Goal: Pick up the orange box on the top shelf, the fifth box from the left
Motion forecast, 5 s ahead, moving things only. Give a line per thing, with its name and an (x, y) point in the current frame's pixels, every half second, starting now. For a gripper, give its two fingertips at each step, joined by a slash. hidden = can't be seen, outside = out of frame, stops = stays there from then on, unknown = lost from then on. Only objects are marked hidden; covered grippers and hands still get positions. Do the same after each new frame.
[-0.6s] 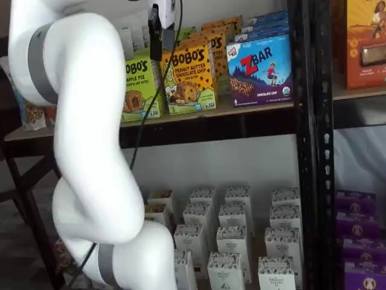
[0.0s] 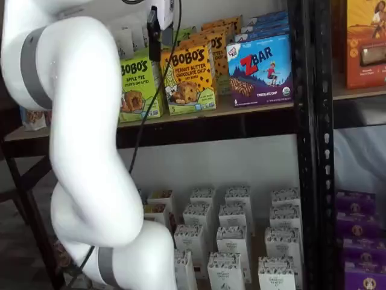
gripper: (156, 58)/(168, 44) (163, 57)/(174, 42) (166, 51)/(176, 35) (173, 44)/(183, 27) (183, 49)/(191, 32) (186, 54)/(194, 36) (188, 62)/(195, 45) (189, 70)/(196, 54) (188, 72)/(196, 56) (190, 72)/(195, 59) (190, 71)/(195, 60)

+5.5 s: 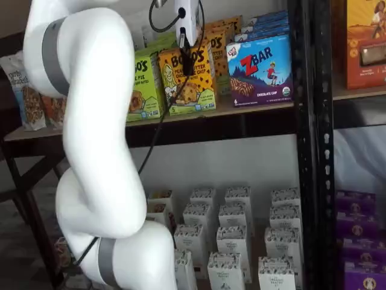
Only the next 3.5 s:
orange Bobo's peanut butter chocolate chip box: (188, 79) (188, 79) (188, 79) (188, 78) (185, 75) (179, 67) (180, 65) (183, 68)
gripper: (190, 71)/(195, 60) (190, 71)/(195, 61) (191, 70)/(194, 63) (192, 70)/(195, 63) (187, 66)/(191, 59) (181, 58)/(185, 51) (182, 56)/(186, 48) (184, 58)/(188, 51)

